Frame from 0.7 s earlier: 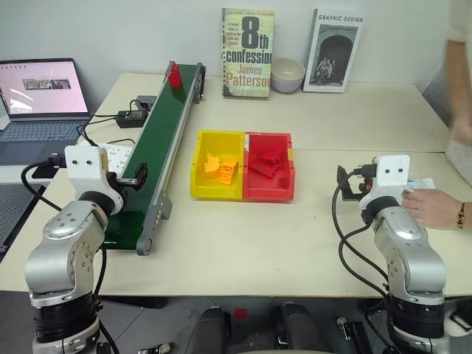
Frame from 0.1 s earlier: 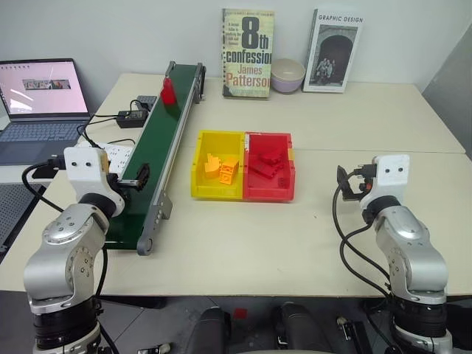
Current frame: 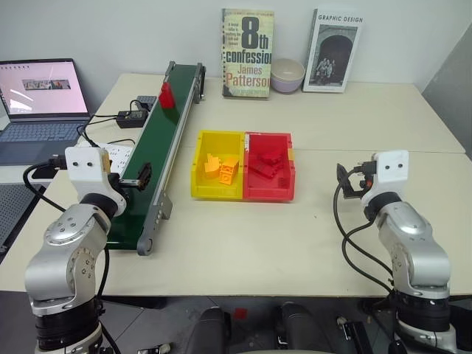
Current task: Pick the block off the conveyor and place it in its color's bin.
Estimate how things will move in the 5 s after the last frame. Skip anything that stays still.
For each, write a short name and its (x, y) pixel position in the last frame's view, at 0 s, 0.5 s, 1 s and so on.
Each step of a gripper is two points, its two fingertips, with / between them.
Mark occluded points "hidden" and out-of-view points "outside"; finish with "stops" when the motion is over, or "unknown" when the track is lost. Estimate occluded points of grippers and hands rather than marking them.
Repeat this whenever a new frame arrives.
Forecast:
red toy block: (167, 97) (160, 114) (153, 131) (144, 152) (140, 162) (144, 149) (222, 162) (269, 171) (270, 174) (270, 177) (271, 178)
left gripper: (148, 164)/(103, 161) (154, 161)/(111, 159) (159, 159)/(119, 157) (163, 159)/(128, 160) (156, 159)/(130, 165) (159, 145)/(136, 147) (238, 149)/(216, 141) (271, 152)/(249, 138) (235, 152)/(208, 139) (199, 151)/(168, 140) (186, 161)/(155, 150)
right gripper: (339, 164)/(377, 157) (307, 170)/(334, 152) (276, 176)/(291, 148) (268, 178)/(281, 147) (269, 177)/(284, 147) (275, 174)/(292, 147) (290, 187)/(314, 163) (301, 191)/(328, 170) (304, 183)/(331, 163) (308, 175)/(334, 156) (307, 173)/(333, 154)

